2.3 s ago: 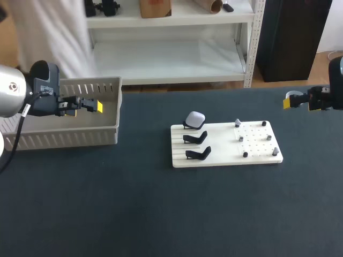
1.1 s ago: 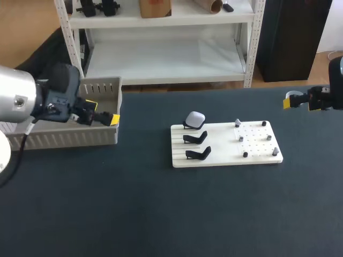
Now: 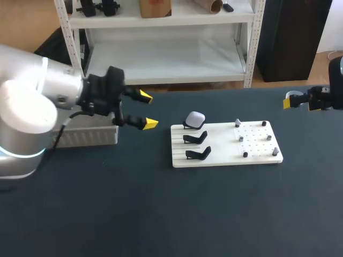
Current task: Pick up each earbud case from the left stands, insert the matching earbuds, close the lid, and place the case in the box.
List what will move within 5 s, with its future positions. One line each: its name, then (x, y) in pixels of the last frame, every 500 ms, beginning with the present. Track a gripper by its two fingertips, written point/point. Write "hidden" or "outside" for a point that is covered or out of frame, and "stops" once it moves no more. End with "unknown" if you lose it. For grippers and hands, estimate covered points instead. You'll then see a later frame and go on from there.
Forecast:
robot's left gripper: (151, 101)/(155, 123) (171, 105)/(176, 125) (174, 105)/(178, 124) (172, 104)/(176, 125) (174, 108)/(182, 128) (182, 109)/(188, 128) (188, 112)/(192, 128) (192, 115)/(195, 126) (195, 117)/(196, 125) stops

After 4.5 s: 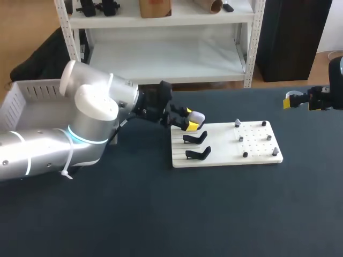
lavender earbud case: (196, 119) (196, 119) (194, 116) (192, 109) (197, 104) (203, 105) (200, 105) (194, 103) (188, 100) (185, 96) (184, 94)
robot's left gripper: (196, 118)/(197, 127) (196, 120)/(197, 127) (196, 122)/(196, 126) (192, 110)/(193, 115) (201, 103)/(201, 109) (204, 105)/(204, 112) (204, 109)/(205, 116) (206, 114)/(207, 120) (192, 103)/(193, 109) (189, 101)/(189, 107) (186, 97)/(187, 101)
robot's right gripper: (286, 105)/(309, 107) (286, 105)/(309, 107) (286, 105)/(309, 107) (286, 105)/(309, 107) (238, 116)/(262, 114) (216, 120)/(239, 118) (211, 117)/(233, 115) (211, 111)/(233, 109) (230, 115)/(254, 109) (252, 132)/(278, 125) (262, 142)/(290, 133)

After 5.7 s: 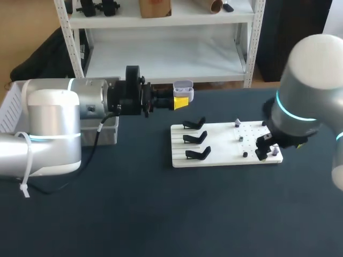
lavender earbud: (275, 150) (275, 150) (275, 150) (275, 150) (275, 150) (276, 150) (271, 133) (265, 117) (254, 113) (235, 111) (220, 103)
robot's right gripper: (265, 158)/(295, 146) (272, 156)/(289, 149) (270, 158)/(286, 152) (273, 156)/(284, 151) (275, 155)/(282, 152) (276, 154)/(281, 152) (272, 142)/(278, 139) (261, 123)/(267, 121) (255, 121)/(261, 119) (234, 115)/(241, 116) (226, 109)/(232, 111)

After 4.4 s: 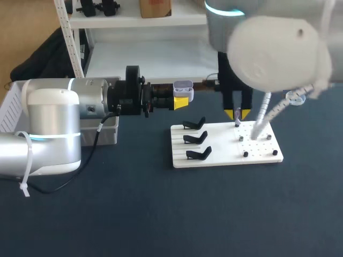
lavender earbud: (237, 113) (223, 105) (200, 89) (182, 75) (184, 80) (188, 85) (186, 86) (185, 87) (186, 88) stops
robot's right gripper: (236, 117)/(243, 116) (231, 112)/(237, 114) (195, 90)/(201, 92) (183, 80)/(189, 81) (185, 83)/(191, 83) (189, 86)/(194, 87) (186, 87)/(192, 87) (185, 88)/(191, 88) (187, 88)/(193, 88) (187, 91)/(193, 91) (183, 86)/(196, 87)

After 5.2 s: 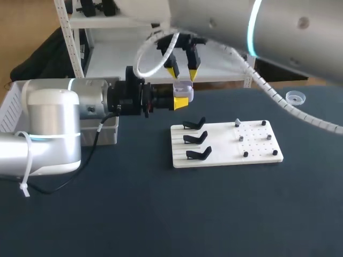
robot's right gripper: (179, 77)/(194, 78) (196, 77)/(215, 78) (204, 81)/(241, 87) (216, 89)/(253, 92) (229, 100)/(260, 111) (223, 106)/(253, 118) (223, 109)/(253, 120) (224, 114)/(251, 128) (231, 119)/(247, 127) (232, 121)/(244, 127) (234, 122)/(243, 127)

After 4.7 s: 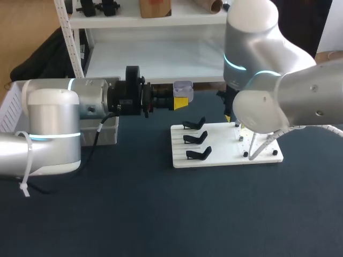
lavender earbud: (237, 122) (237, 122) (237, 122) (237, 122) (239, 116) (243, 107) (224, 87) (208, 79) (197, 74) (182, 71) (180, 74)
robot's right gripper: (233, 122)/(243, 127) (234, 123)/(243, 127) (233, 124)/(242, 129) (235, 125)/(240, 128) (235, 121)/(240, 123) (240, 111)/(246, 112) (221, 93)/(227, 92) (205, 84)/(211, 82) (201, 84)/(207, 83) (180, 76)/(186, 74) (178, 77)/(184, 75)

